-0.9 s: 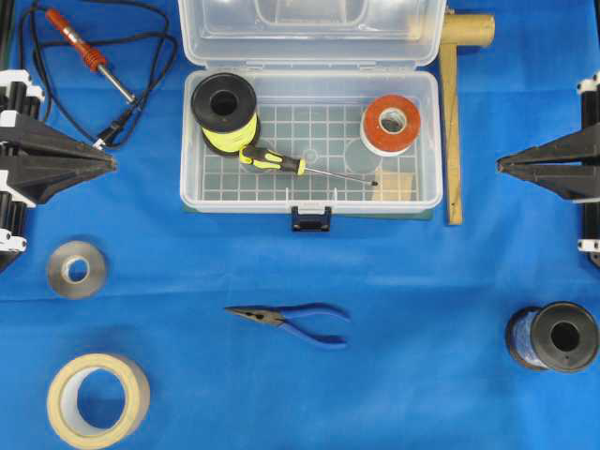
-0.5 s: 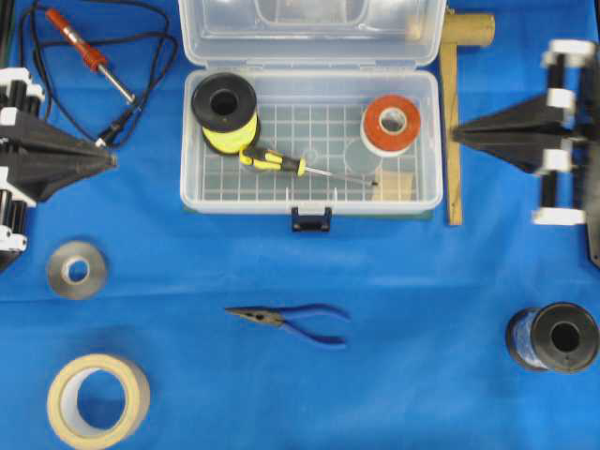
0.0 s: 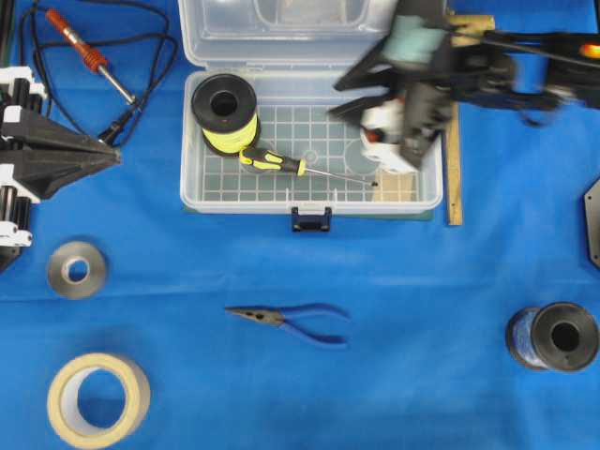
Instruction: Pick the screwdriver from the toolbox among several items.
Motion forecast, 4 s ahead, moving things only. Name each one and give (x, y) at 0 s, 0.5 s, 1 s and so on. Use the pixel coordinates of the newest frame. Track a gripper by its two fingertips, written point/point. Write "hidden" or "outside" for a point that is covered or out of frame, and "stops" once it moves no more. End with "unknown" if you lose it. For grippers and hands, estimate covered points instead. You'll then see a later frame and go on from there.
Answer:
yellow and black screwdriver: (306, 169) (306, 169) (306, 169) (314, 153) (309, 189) (293, 260) (291, 294) stops
robot's right gripper: (326, 119)/(340, 82) (278, 153)/(299, 112) (275, 173)/(295, 136) (285, 161)/(295, 142) (292, 169)/(303, 145) (257, 278)/(266, 255) (260, 302)/(268, 280) (272, 293)/(289, 242) (370, 257)/(377, 195)

